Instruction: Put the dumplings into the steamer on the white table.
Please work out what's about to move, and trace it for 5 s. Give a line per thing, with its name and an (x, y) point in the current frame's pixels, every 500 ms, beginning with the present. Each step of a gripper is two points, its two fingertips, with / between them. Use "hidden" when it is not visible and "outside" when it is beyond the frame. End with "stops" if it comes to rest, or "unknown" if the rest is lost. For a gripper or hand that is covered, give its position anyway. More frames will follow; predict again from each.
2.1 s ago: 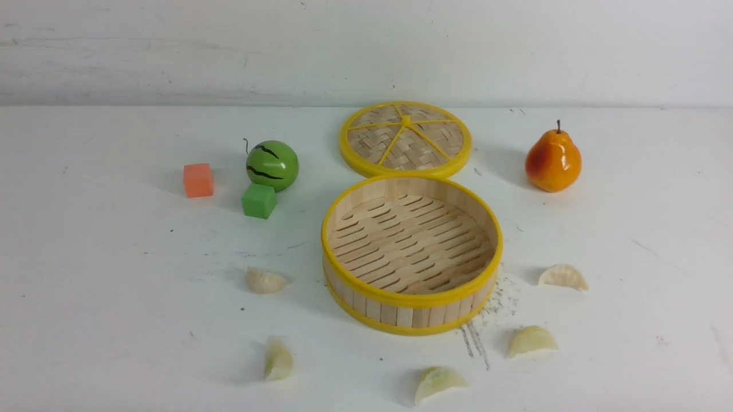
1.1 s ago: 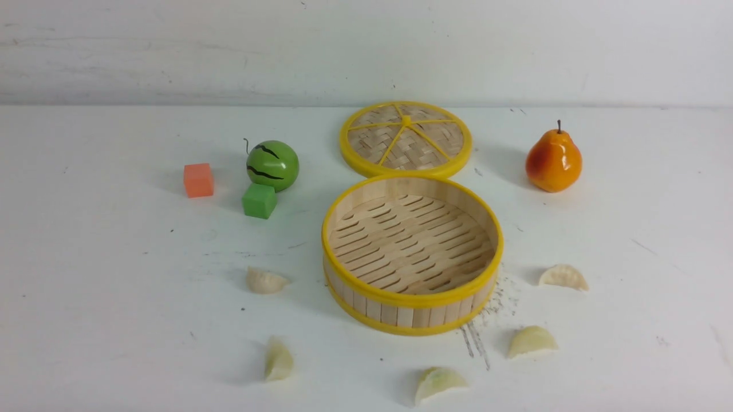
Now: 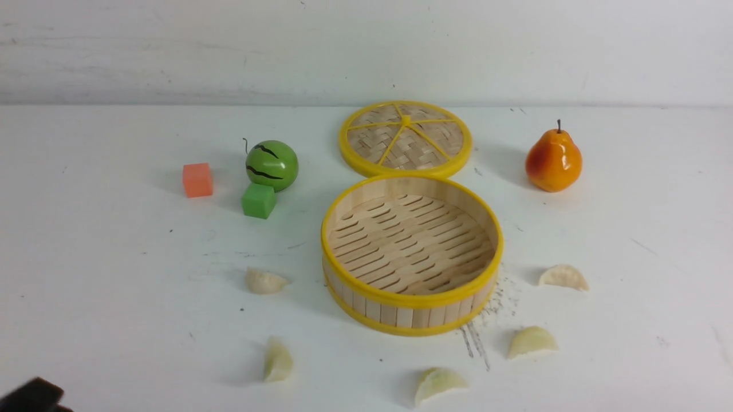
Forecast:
white dumpling: (266, 280) (266, 280) (266, 280) (266, 280) (266, 281) (281, 248) (329, 205) (391, 222) (440, 236) stops
pale green dumpling: (277, 359) (277, 359) (277, 359) (277, 359) (277, 359) (277, 359) (277, 359) (277, 359) (277, 359) (277, 359) (306, 318)
robot's left gripper: (30, 390)/(20, 369) (4, 304)/(4, 304) (106, 294)/(106, 294) (235, 245)/(288, 246) (251, 267)/(292, 251) (276, 272)/(290, 265) (407, 146)/(425, 142) (455, 217)/(476, 217) (406, 135)/(462, 143) (243, 283)/(293, 287) (282, 345)/(324, 339)
robot's right gripper: outside outside (650, 353)/(651, 353) (646, 339)/(648, 338) (657, 337)/(659, 335) (657, 335)/(661, 333) (656, 339)/(661, 335) (678, 342)/(683, 338) (673, 330)/(679, 326) (661, 324)/(666, 320) (660, 323)/(666, 319)

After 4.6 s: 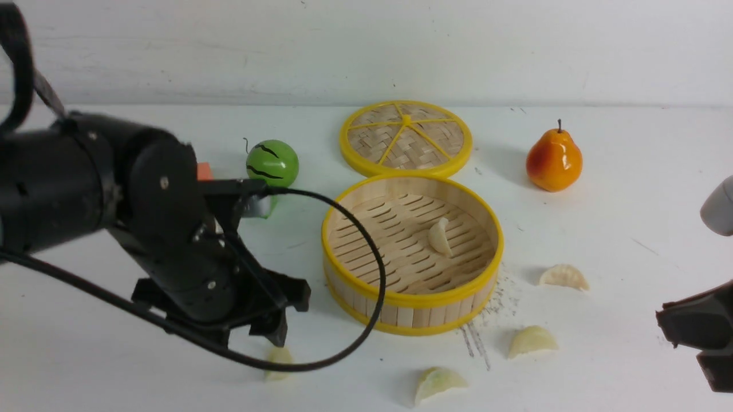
pale green dumpling: (277, 359) (313, 308) (348, 257) (379, 219) (387, 233) (389, 231) (389, 231) (389, 231) (389, 231) (389, 231) hidden
pale green dumpling: (439, 383) (439, 383) (439, 383) (439, 383) (439, 383) (439, 383) (439, 383) (439, 383) (420, 323) (390, 247) (379, 256)
robot's left gripper: (252, 311)/(301, 311) (287, 348)/(322, 342) (333, 236)/(356, 232) (392, 209)/(411, 203) (386, 212)/(423, 204) (276, 130)/(299, 131) (168, 342)/(168, 342) (124, 404)/(124, 404) (129, 396)/(129, 396) (131, 389)/(131, 389) (127, 399)/(127, 399)
robot's right gripper: (660, 323)/(666, 319) (660, 323)/(666, 319) (660, 323)/(667, 318) (660, 324)/(667, 318) (661, 319)/(669, 314) (591, 305)/(592, 303) (466, 358)/(470, 342) (443, 390)/(442, 345) (440, 371)/(441, 355) (395, 243)/(406, 233) (391, 267)/(408, 255)

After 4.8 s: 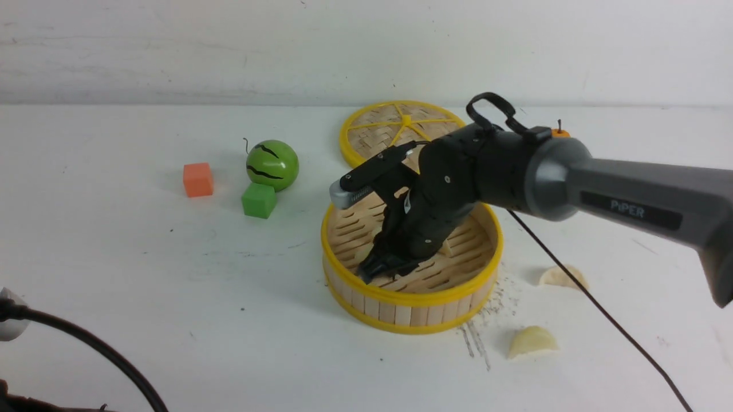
pale green dumpling: (531, 341) (531, 341) (531, 341) (494, 304) (456, 268) (438, 261) (434, 269) (434, 269) (434, 269) (425, 267) (425, 267)
white dumpling: (564, 277) (564, 277) (564, 277) (564, 277) (564, 277) (564, 277) (564, 277) (564, 277) (564, 286) (478, 225) (410, 226)
robot's right gripper: (386, 270)/(396, 261) (452, 240)/(491, 208) (542, 347)/(557, 303) (530, 361)/(533, 331) (476, 244)/(488, 230) (437, 275)/(453, 262) (460, 240)/(498, 212) (563, 286)/(582, 260) (546, 282)/(552, 273) (438, 215)/(447, 205) (395, 219)/(408, 213)

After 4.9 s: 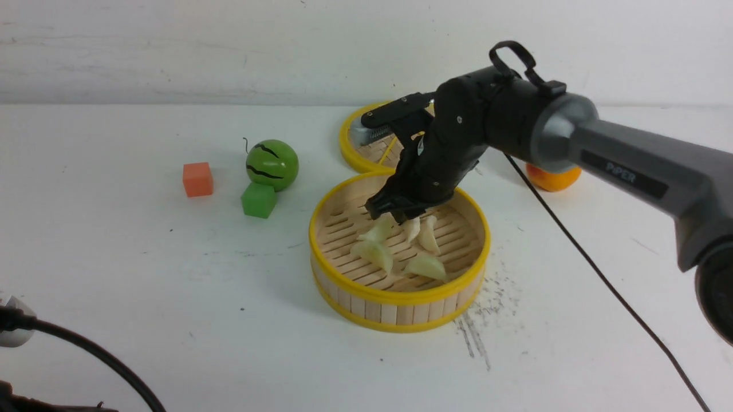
robot's left gripper: (125, 394)/(127, 394) (125, 400)/(127, 400) (54, 405)/(57, 407) outside outside stops
robot's right gripper: (396, 215)/(409, 208) (386, 212)/(419, 197) (399, 64)/(410, 61) (363, 75)/(364, 75) (566, 51)/(568, 49) (688, 130)/(691, 128) (696, 120)/(696, 120) outside outside stops

